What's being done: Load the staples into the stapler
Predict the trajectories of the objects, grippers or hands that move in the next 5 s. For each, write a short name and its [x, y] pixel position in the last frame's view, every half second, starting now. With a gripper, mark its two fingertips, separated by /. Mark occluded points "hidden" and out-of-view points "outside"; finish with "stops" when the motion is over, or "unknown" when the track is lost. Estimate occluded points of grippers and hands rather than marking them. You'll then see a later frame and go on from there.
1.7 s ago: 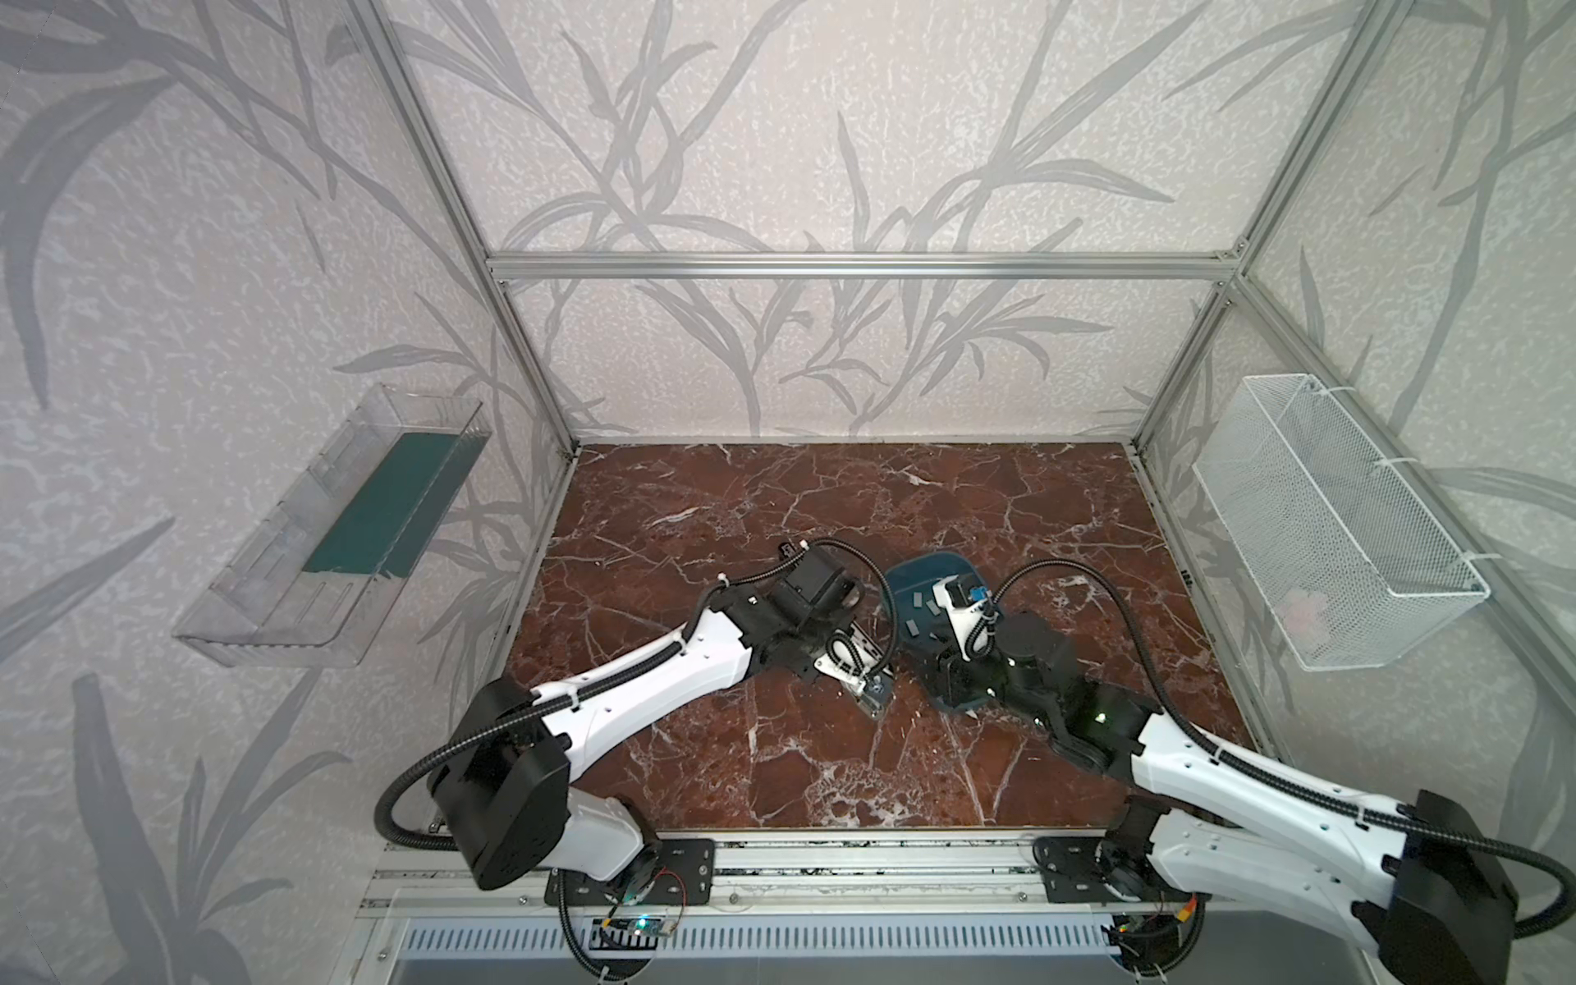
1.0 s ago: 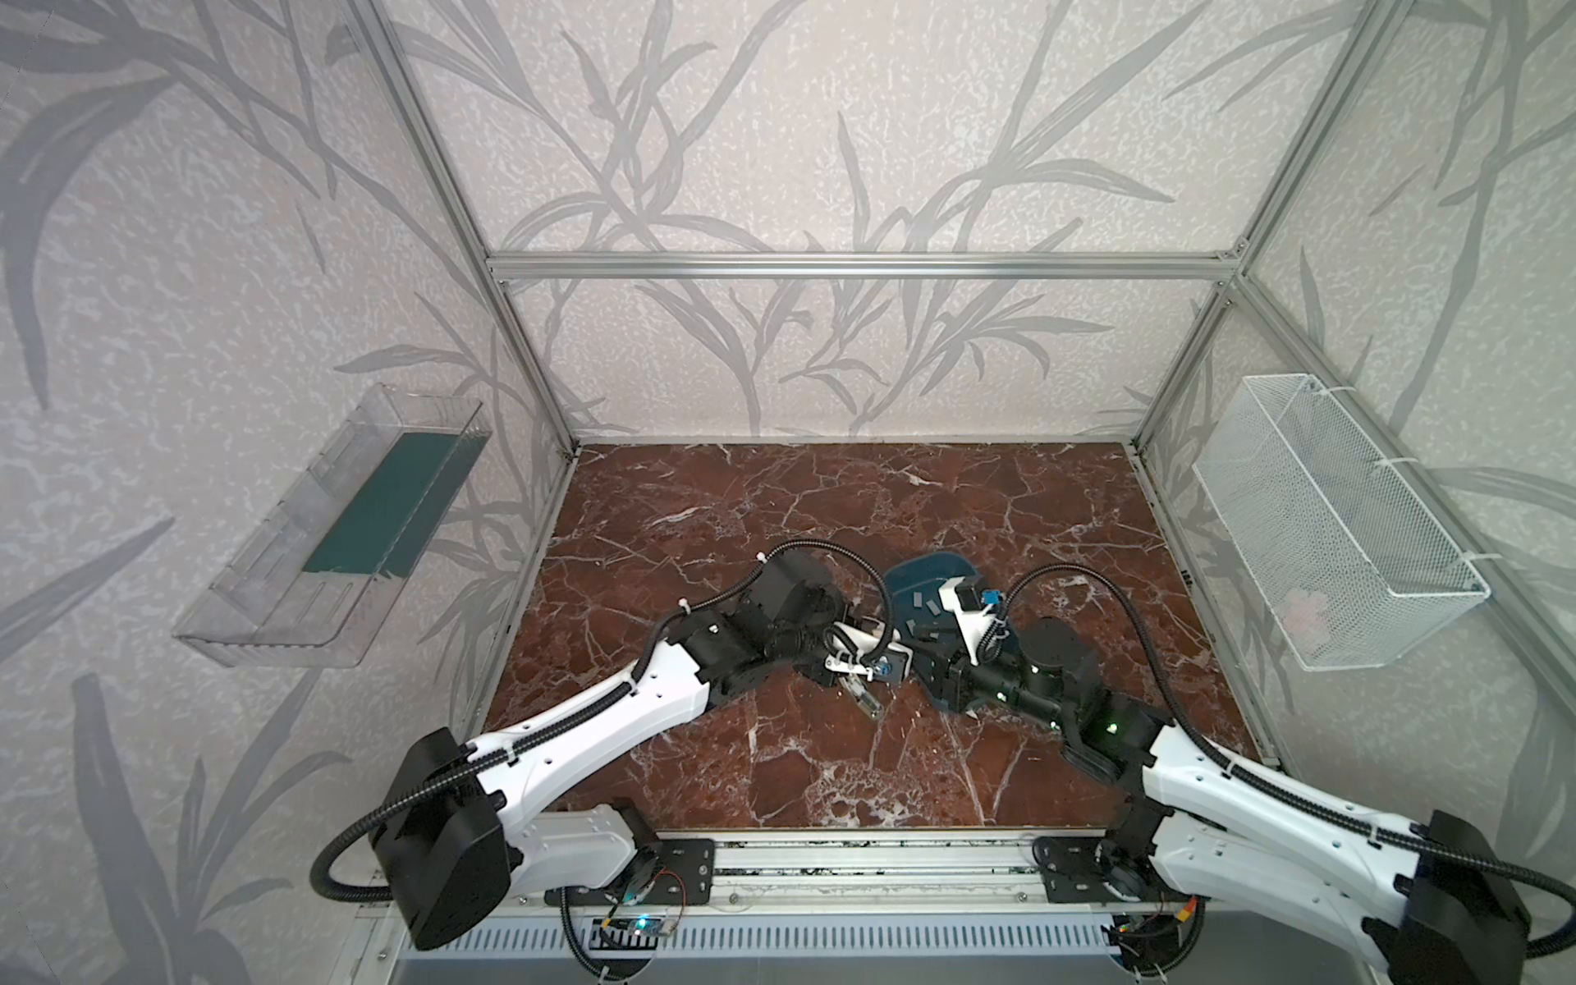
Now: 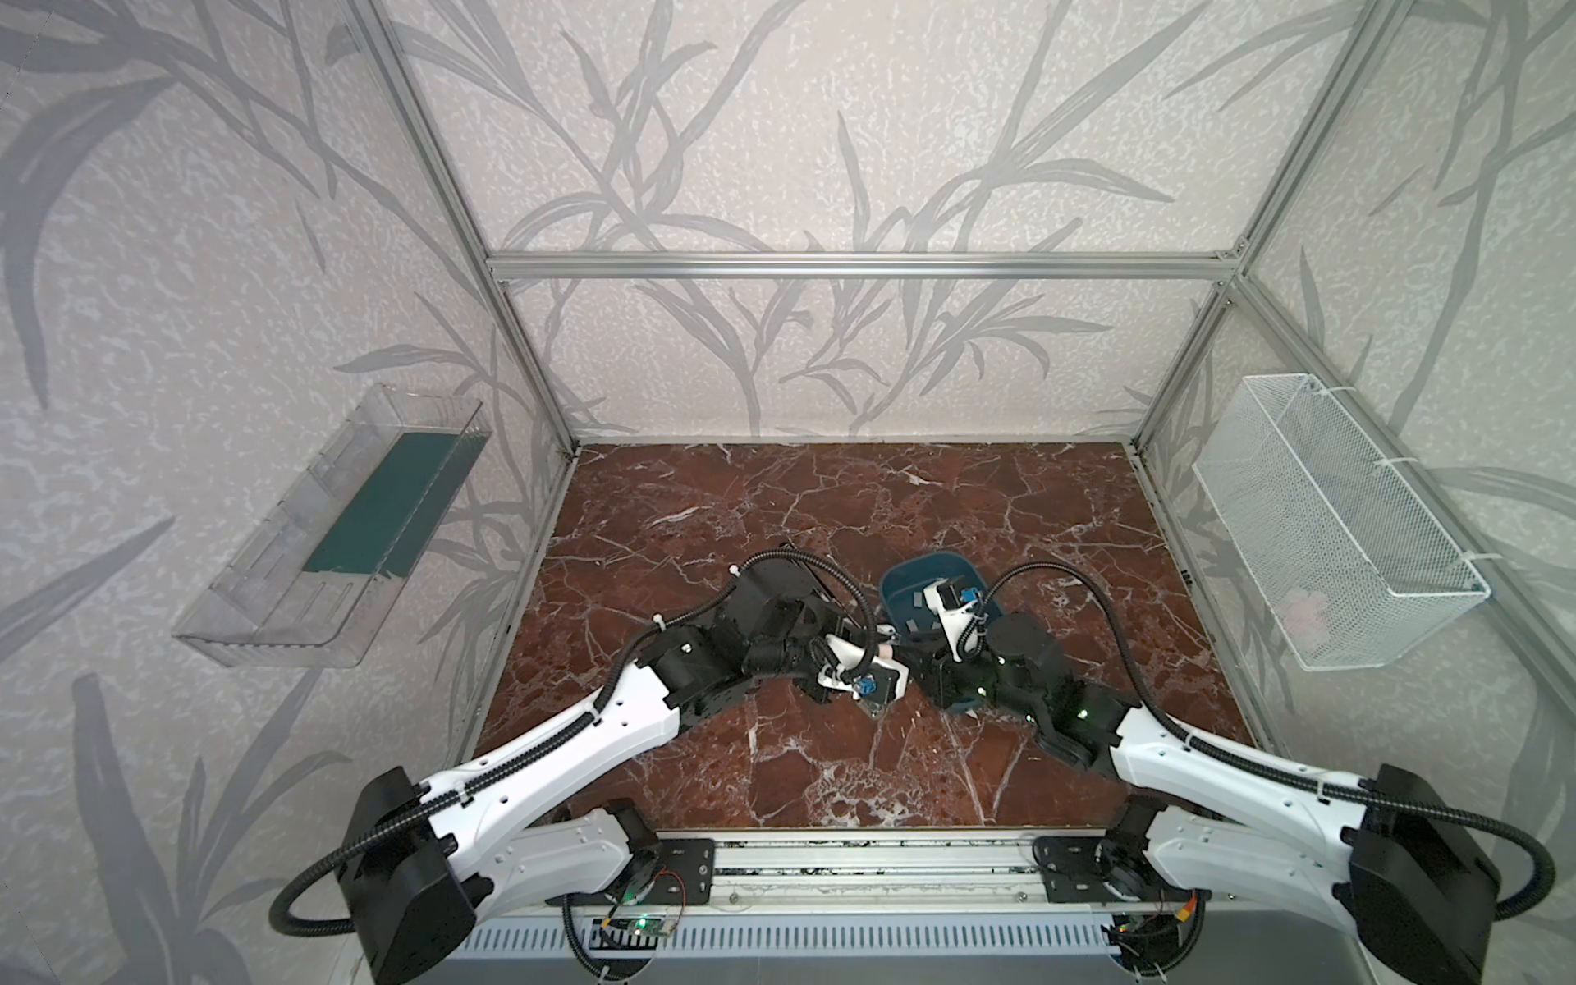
small pink stapler: [884, 662] [886, 685] [889, 707] [889, 712] [890, 709] [894, 702] [872, 660] [825, 709] hidden hidden [832, 707]
left gripper: [874, 667]/[882, 650] [874, 689]/[884, 673] [874, 712]/[886, 697] [874, 717]/[886, 702] [876, 714]/[888, 699] [879, 707]/[891, 692] [810, 547]/[791, 544] [773, 512]/[753, 520] [781, 518]/[759, 525] stops
right gripper: [889, 662]/[894, 645] [889, 691]/[894, 675] [889, 719]/[894, 704] [886, 722]/[891, 707] [888, 720]/[893, 705] [891, 717]/[896, 702] [859, 677]/[874, 662] [818, 726]/[832, 714] stops

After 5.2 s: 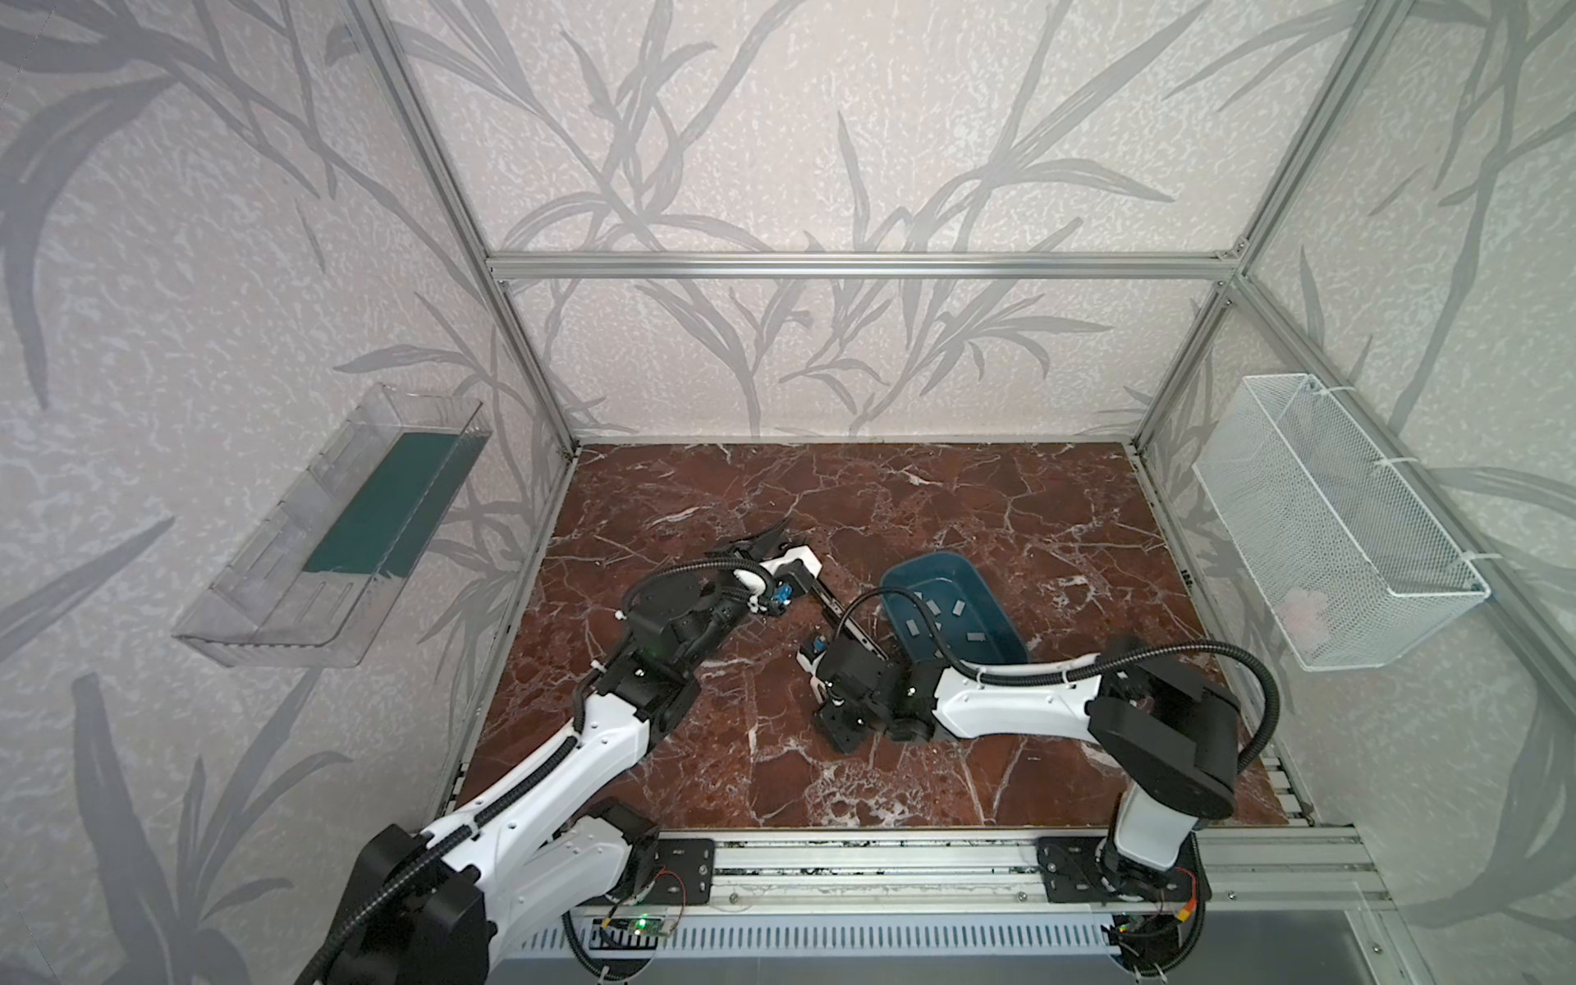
left gripper: [788, 522]/[763, 529] [778, 433]/[761, 456] [756, 513]/[730, 521] [735, 593]/[698, 586] [724, 637]/[683, 623] [731, 628]/[689, 618] stops
right gripper: [818, 719]/[840, 709] [823, 709]/[852, 697] [865, 679]/[886, 666] [908, 649]/[920, 634] [935, 630]/[942, 616] [938, 628]/[946, 616] [938, 623]/[946, 613] stops

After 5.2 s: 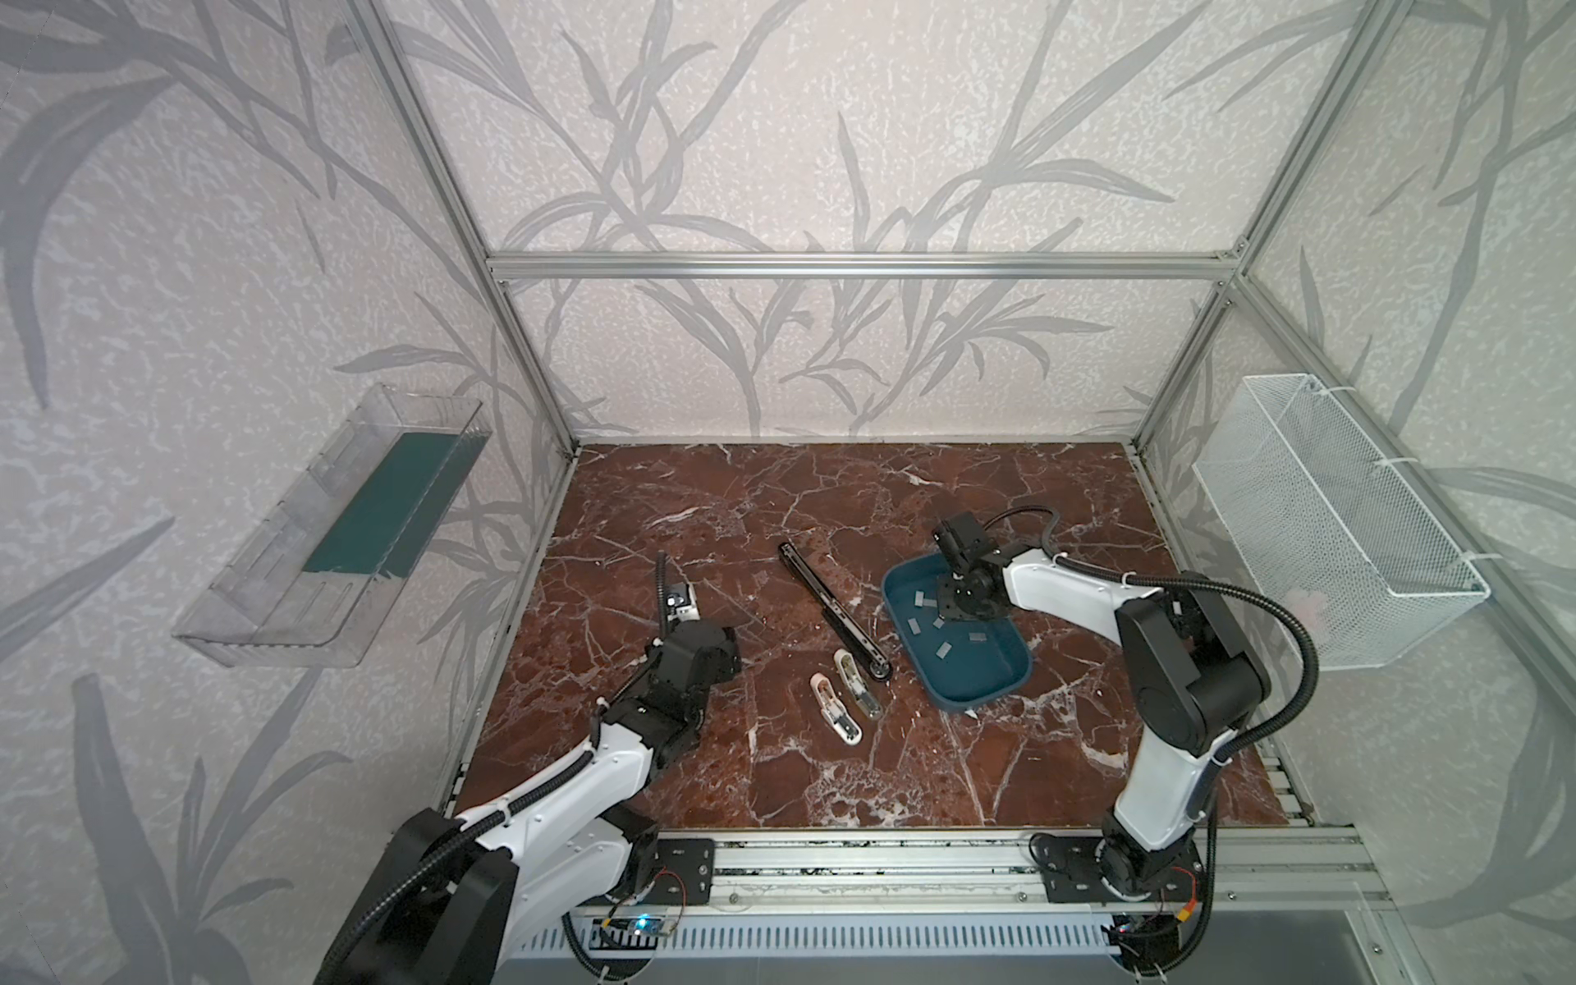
left gripper: [731, 625]/[689, 616] [731, 625]/[689, 616] [732, 625]/[690, 616] [734, 625]/[692, 616] [736, 625]/[694, 616] [741, 628]/[699, 618] [747, 631]/[705, 622] [747, 637]/[705, 630] [739, 655]/[697, 648] stops
right gripper: [950, 613]/[955, 606] [947, 613]/[952, 608] [946, 613]/[950, 608] [946, 614]/[950, 609] [946, 615]/[950, 610] [915, 654]/[920, 649] [879, 696]/[884, 691] [854, 715]/[859, 710] [844, 717]/[849, 712] stops

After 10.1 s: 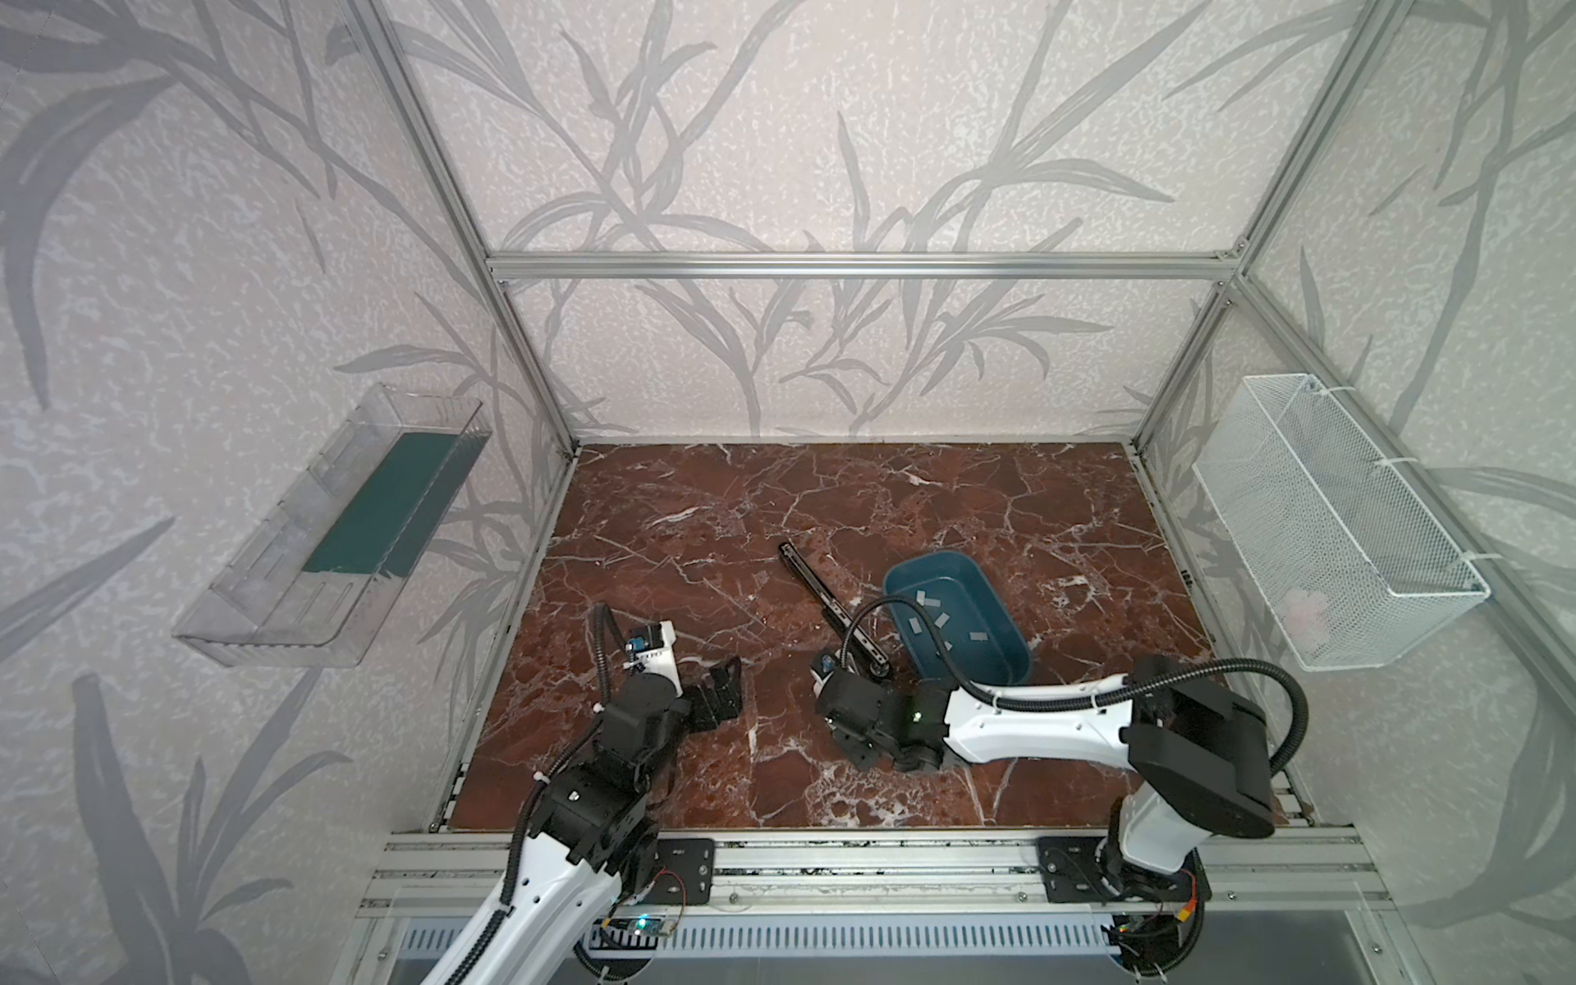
right gripper: [837, 726]/[842, 722] [864, 699]/[872, 692] [936, 645]/[941, 630] [929, 640]/[935, 627] [926, 635]/[933, 623] [921, 621]/[928, 611] [923, 616]/[931, 608] [926, 613]/[931, 606] [927, 625]/[932, 618] stops

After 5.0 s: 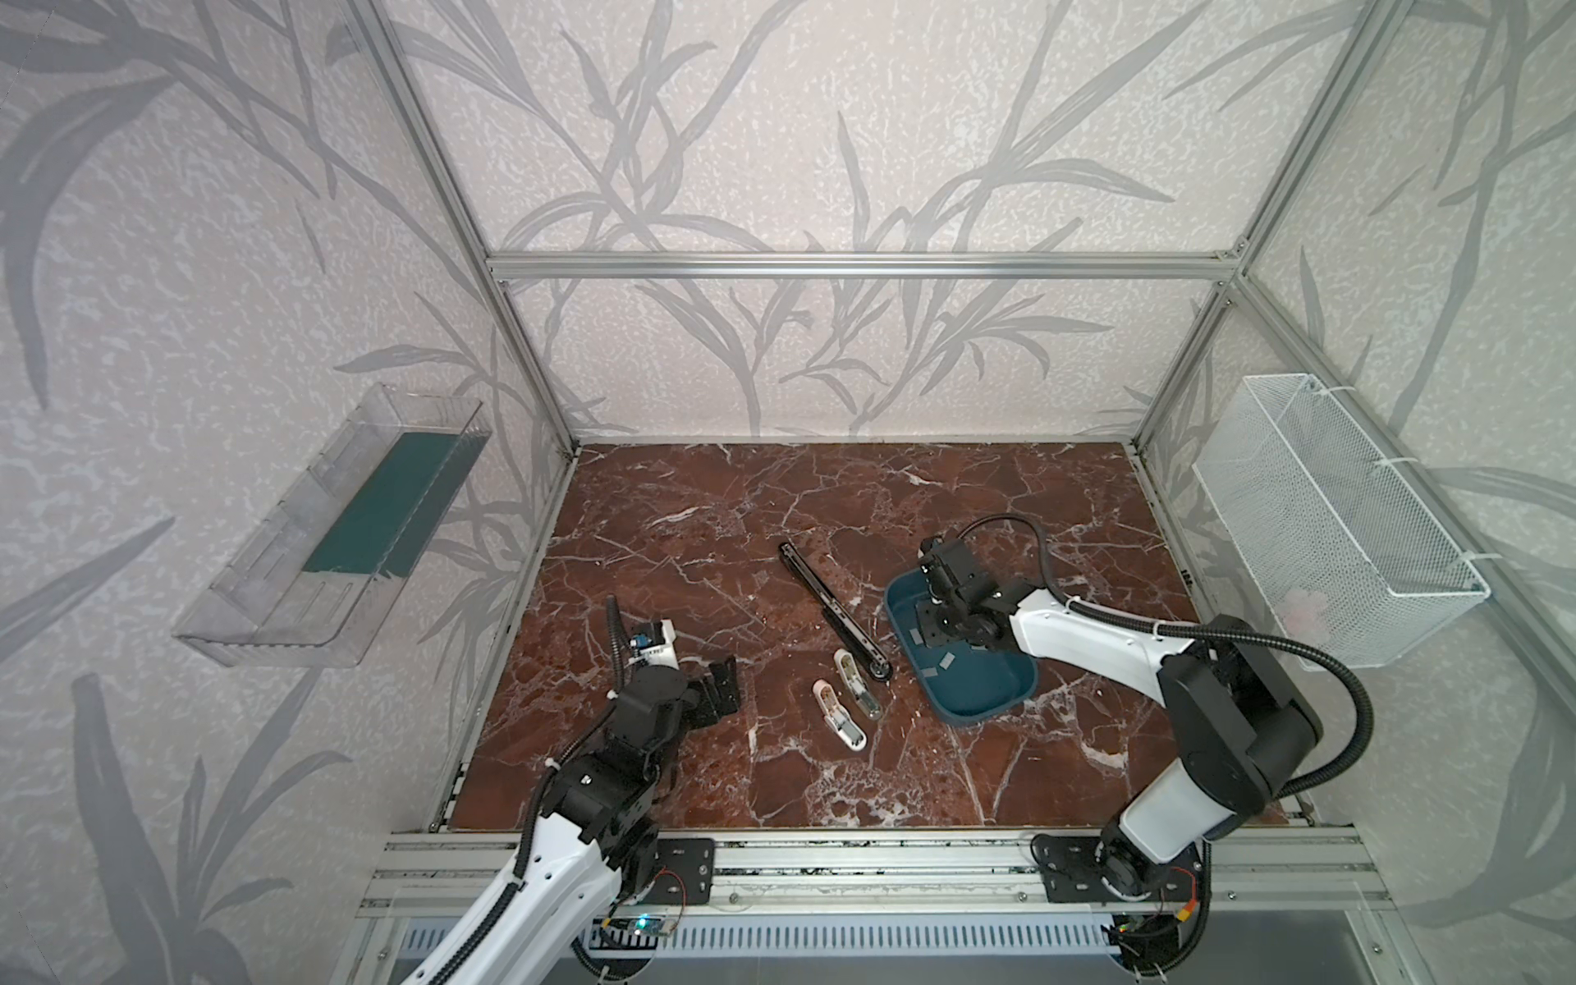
right gripper: [921, 635]/[928, 625] [926, 621]/[933, 611] [923, 623]/[931, 613] [927, 633]/[934, 623] [928, 635]/[935, 626] [928, 631]/[933, 623] [928, 628]/[933, 623] [933, 644]/[938, 639] [929, 657]/[934, 652] [896, 678]/[901, 673] [862, 709]/[867, 705]

